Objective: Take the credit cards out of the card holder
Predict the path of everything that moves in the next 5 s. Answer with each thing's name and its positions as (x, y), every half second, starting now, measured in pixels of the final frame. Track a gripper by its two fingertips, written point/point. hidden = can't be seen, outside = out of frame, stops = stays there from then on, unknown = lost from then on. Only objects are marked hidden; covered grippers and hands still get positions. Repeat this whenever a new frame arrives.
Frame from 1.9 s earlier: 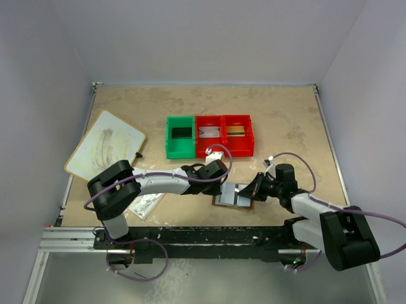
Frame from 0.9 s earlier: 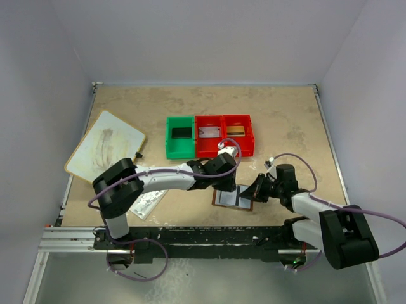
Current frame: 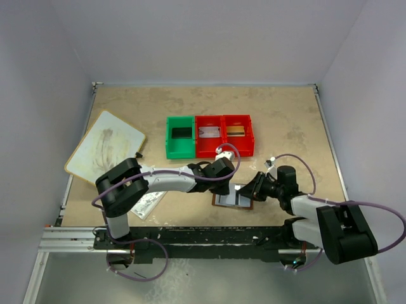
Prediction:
brown card holder: (233, 196) (233, 196) (233, 196) (229, 191) (220, 191) (214, 192) stops
silver card with black stripe: (232, 194) (232, 194) (232, 194) (237, 183) (236, 178) (231, 174) (231, 139) (220, 125) (209, 123) (208, 130) (208, 132)
left gripper: (225, 194)/(228, 190) (225, 194)/(228, 190) (225, 194)/(228, 190) (221, 192)/(225, 189) (211, 190)/(215, 186) (199, 182)/(204, 175) (157, 160)/(163, 154) (135, 161)/(142, 154) stops
right gripper: (237, 191)/(240, 195) (237, 189)/(240, 194) (238, 191)/(239, 193) (243, 179)/(243, 181) (241, 175)/(242, 177) (235, 170)/(236, 172) (234, 139)/(235, 141) (223, 126)/(225, 128) (211, 122)/(213, 126) (206, 127)/(208, 131) (202, 130)/(204, 133)

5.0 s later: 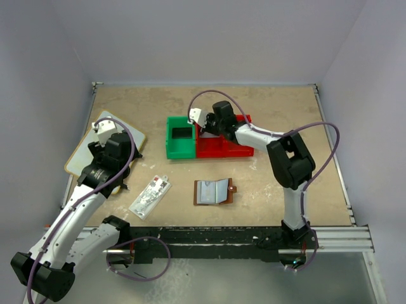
right gripper: (202, 130)/(204, 133) (201, 132)/(203, 135) (200, 133)/(202, 136) (200, 133)/(202, 137) (198, 133)/(203, 139) (197, 131)/(204, 139) (204, 118)/(212, 131) (215, 119)/(219, 131) (209, 130)/(212, 140) (204, 131)/(207, 139) (204, 131)/(206, 139)

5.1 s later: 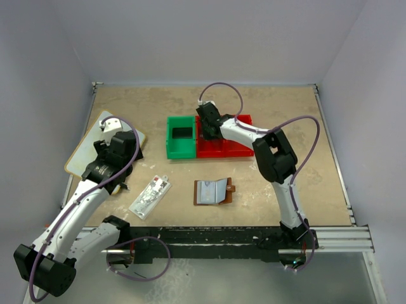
left gripper: (134, 163)/(141, 155) (134, 163)/(141, 155) (133, 163)/(140, 155) (133, 163)/(140, 155) (133, 163)/(140, 155) (137, 161)/(141, 151) (147, 160)/(143, 145) (152, 162)/(147, 148) (153, 162)/(148, 149) (156, 162)/(151, 149) (153, 162)/(148, 149)
right gripper: (204, 131)/(206, 139) (202, 125)/(205, 137) (196, 169)/(200, 179) (194, 188)/(197, 197) (194, 187)/(197, 197) (200, 184)/(200, 194) (203, 181)/(203, 191) (199, 180)/(200, 190) (200, 179)/(200, 189) (197, 178)/(197, 189) (192, 180)/(194, 190)

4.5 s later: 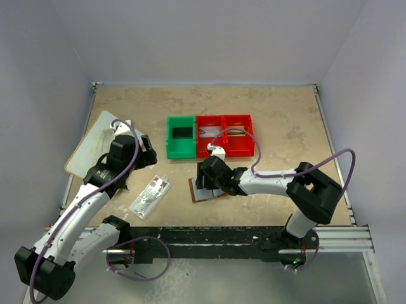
brown card holder: (209, 187) (207, 187) (207, 188) (207, 188) (208, 189) (208, 189) (207, 188) (205, 187) (204, 186) stops
left gripper: (156, 162)/(152, 149) (152, 161)/(148, 149) (152, 161)/(148, 149) (167, 171)/(166, 161) (181, 180)/(185, 173) (191, 189)/(196, 184) (187, 194)/(191, 187) (172, 192)/(176, 183) (170, 192)/(174, 183) stops
right gripper: (197, 178)/(197, 189) (192, 180)/(194, 190) (193, 181)/(195, 191) (195, 182)/(199, 190) (196, 182)/(203, 189) (197, 182)/(204, 188) (196, 182)/(201, 189) (191, 181)/(194, 189) (189, 181)/(193, 190) (187, 180)/(191, 190) (184, 179)/(189, 191)

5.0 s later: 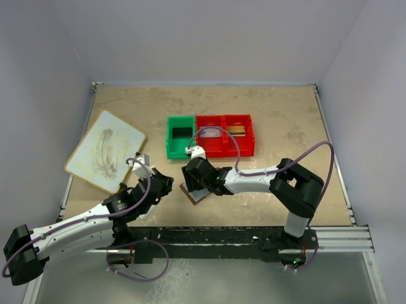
brown card holder: (201, 184) (201, 185) (204, 186) (204, 186) (204, 185) (208, 185) stops
left gripper: (169, 191)/(173, 180) (173, 191)/(176, 181) (189, 194)/(193, 187) (194, 196)/(199, 191) (195, 196)/(200, 191) (200, 193)/(205, 187) (206, 189)/(210, 183) (206, 187)/(210, 181) (206, 186)/(209, 179) (189, 186)/(192, 179) (195, 187)/(199, 181)
right gripper: (184, 179)/(189, 191) (187, 183)/(195, 189) (189, 182)/(198, 187) (190, 182)/(199, 187) (191, 181)/(200, 186) (199, 179)/(208, 184) (213, 175)/(221, 183) (215, 173)/(226, 182) (218, 171)/(231, 181) (209, 179)/(220, 185) (207, 184)/(217, 188)

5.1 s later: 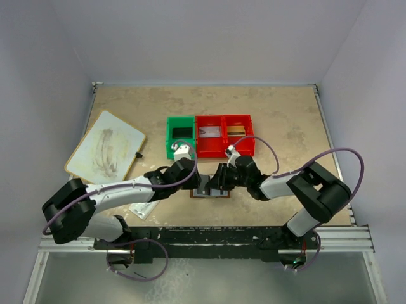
brown card holder: (211, 186) (212, 186) (212, 186) (213, 186) (213, 186) (216, 185) stops
dark grey card: (204, 186) (205, 186) (206, 186) (206, 186) (208, 185) (211, 184) stops
left gripper: (197, 187)/(200, 181) (198, 191)/(201, 186) (199, 191)/(202, 186) (199, 191)/(203, 186) (200, 191)/(203, 186) (200, 192)/(203, 186) (202, 190)/(206, 185) (210, 189)/(214, 184) stops
right gripper: (206, 185)/(217, 189) (209, 185)/(217, 189) (211, 185)/(217, 189) (212, 185)/(215, 188) (214, 185)/(216, 187) (218, 184)/(219, 186) (219, 184)/(220, 187) (219, 184)/(220, 187) (221, 184)/(222, 186) (223, 184)/(225, 186) (221, 184)/(226, 188)

